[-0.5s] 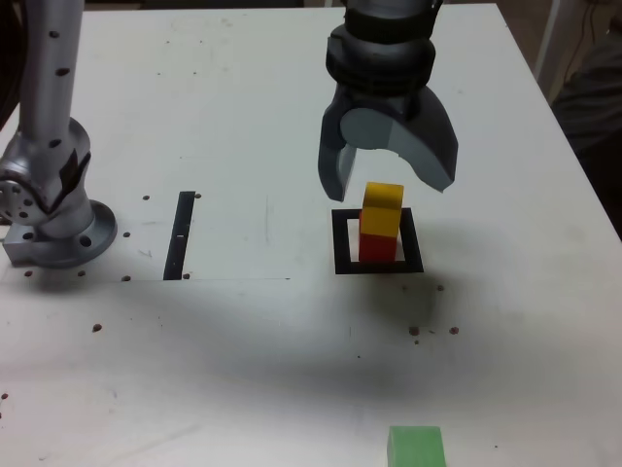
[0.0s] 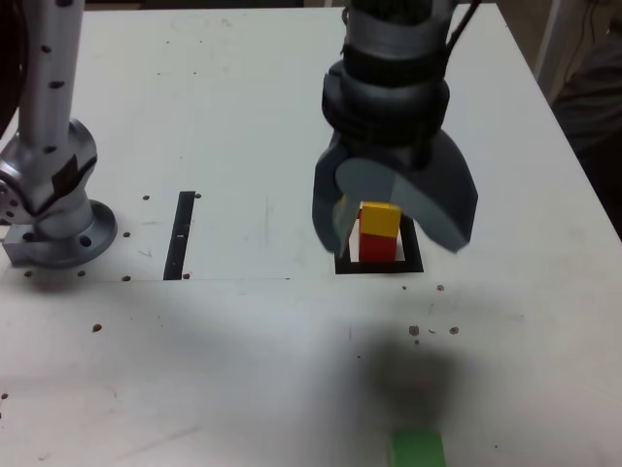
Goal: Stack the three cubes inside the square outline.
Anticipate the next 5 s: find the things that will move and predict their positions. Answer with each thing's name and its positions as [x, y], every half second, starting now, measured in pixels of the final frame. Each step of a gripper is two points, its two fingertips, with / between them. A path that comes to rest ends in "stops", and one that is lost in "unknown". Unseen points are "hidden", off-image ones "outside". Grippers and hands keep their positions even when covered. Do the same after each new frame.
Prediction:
green cube: [416, 455] [416, 455] [416, 455] [416, 455] [416, 455] [416, 455] [414, 455] [402, 452] [397, 452] [394, 399] [391, 311]
gripper: [453, 266]/[347, 235] [455, 333]/[340, 302] [447, 387]/[328, 354] [446, 423]/[326, 389] [452, 456]/[334, 421] outside/[355, 432] [440, 461]/[361, 436] [390, 441]/[363, 432] [391, 440]/[370, 433] [386, 408]/[364, 400] [395, 303]/[373, 297]

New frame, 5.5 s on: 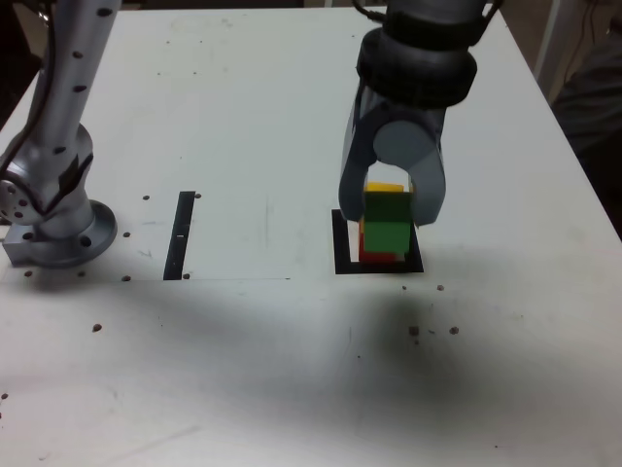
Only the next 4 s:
green cube: [387, 222] [378, 188] [378, 177] [383, 174] stops
gripper: [386, 216]/[365, 212] [378, 183]/[359, 178] [379, 172]/[360, 167] [414, 181]/[365, 166] [446, 188]/[358, 161] [450, 165]/[359, 142] [409, 136]/[314, 114] [299, 147]/[209, 119] [235, 186]/[150, 163]

